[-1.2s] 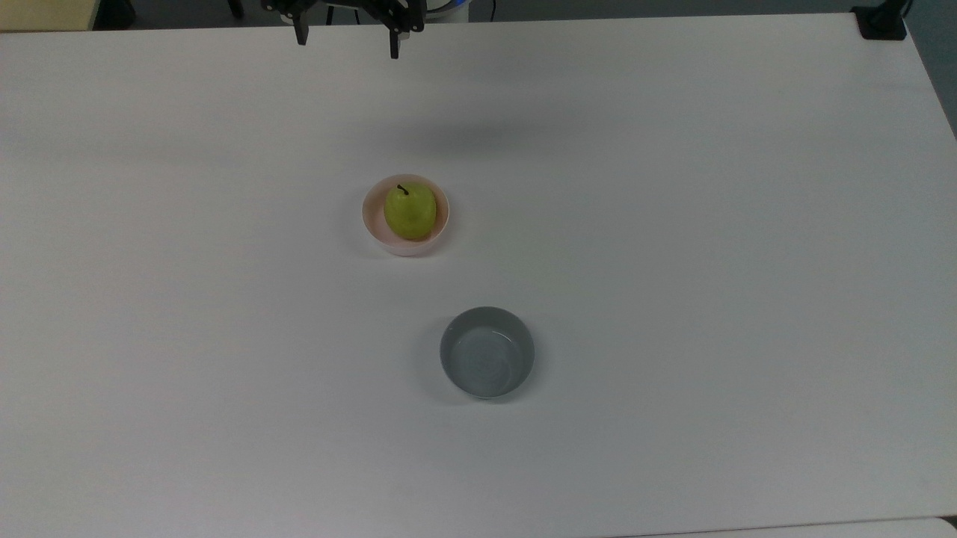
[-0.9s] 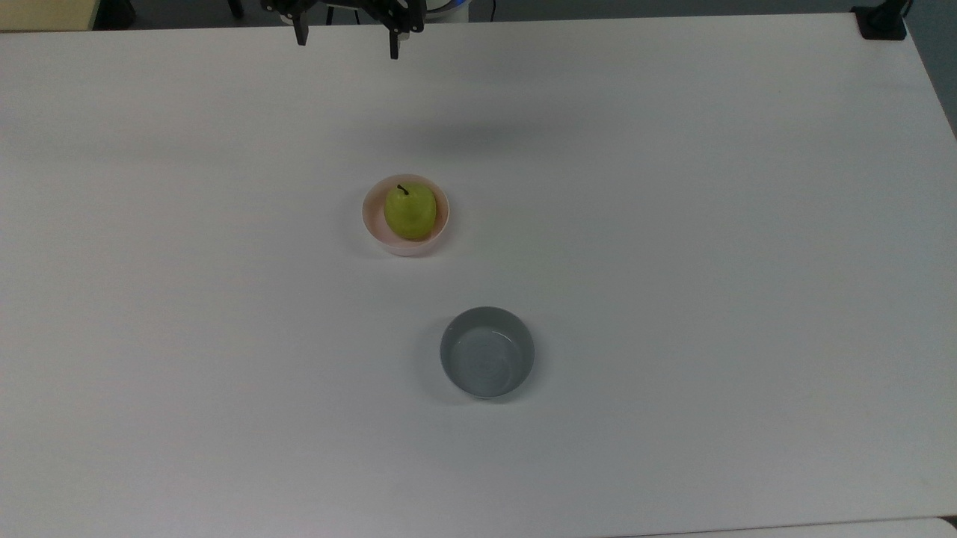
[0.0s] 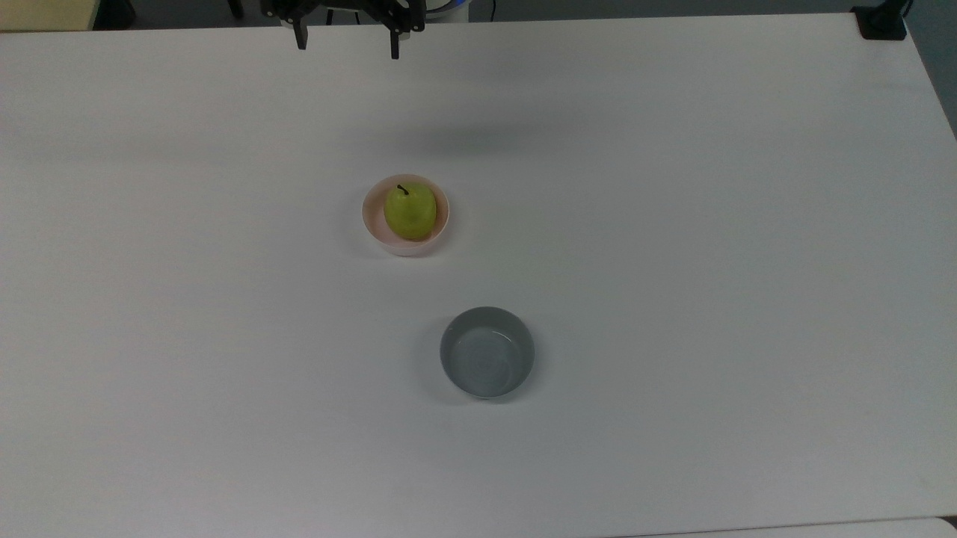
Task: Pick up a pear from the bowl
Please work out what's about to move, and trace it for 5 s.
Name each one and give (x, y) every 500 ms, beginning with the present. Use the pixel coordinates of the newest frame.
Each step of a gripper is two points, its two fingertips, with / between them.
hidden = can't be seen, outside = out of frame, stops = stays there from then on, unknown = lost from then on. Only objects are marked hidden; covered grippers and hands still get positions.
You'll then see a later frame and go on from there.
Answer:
green pear: (411, 211) (411, 211) (411, 211) (411, 211) (411, 211) (411, 211) (411, 211) (408, 213) (407, 203) (405, 165) (362, 135)
gripper: (307, 44)/(390, 51) (312, 65)/(393, 58) (339, 134)/(410, 121) (357, 183)/(422, 169) (370, 202)/(431, 187) (376, 208)/(434, 193) (379, 214)/(432, 201) (384, 215)/(428, 203) (382, 207)/(427, 195) (378, 161)/(428, 149) (332, 130)/(388, 123)

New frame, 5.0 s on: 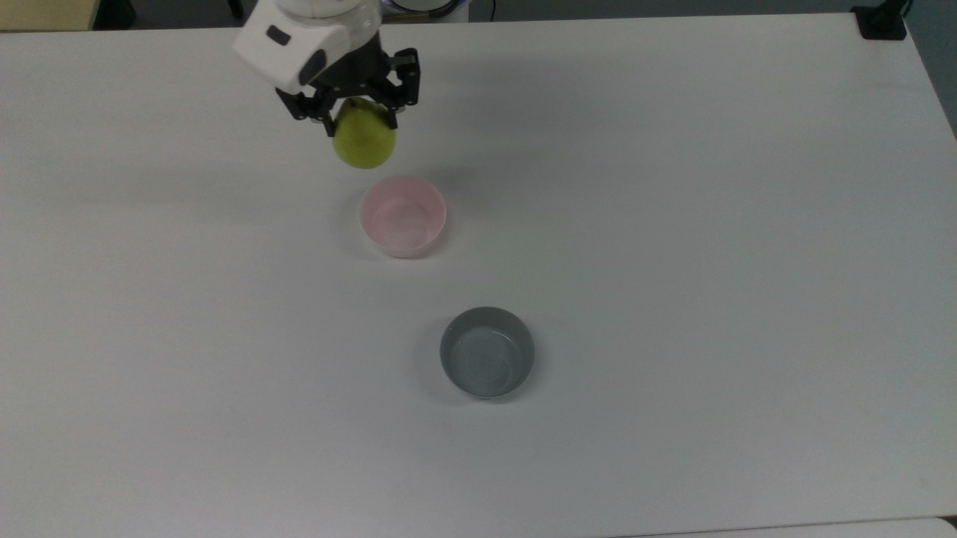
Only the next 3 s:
green pear: (363, 134) (290, 152) (260, 209) (255, 243) stops
gripper: (333, 130)/(388, 123) (263, 144)/(318, 144) (233, 204)/(283, 208) (229, 238)/(276, 243) (217, 236)/(281, 243) (204, 213)/(273, 223) (292, 163)/(368, 173)

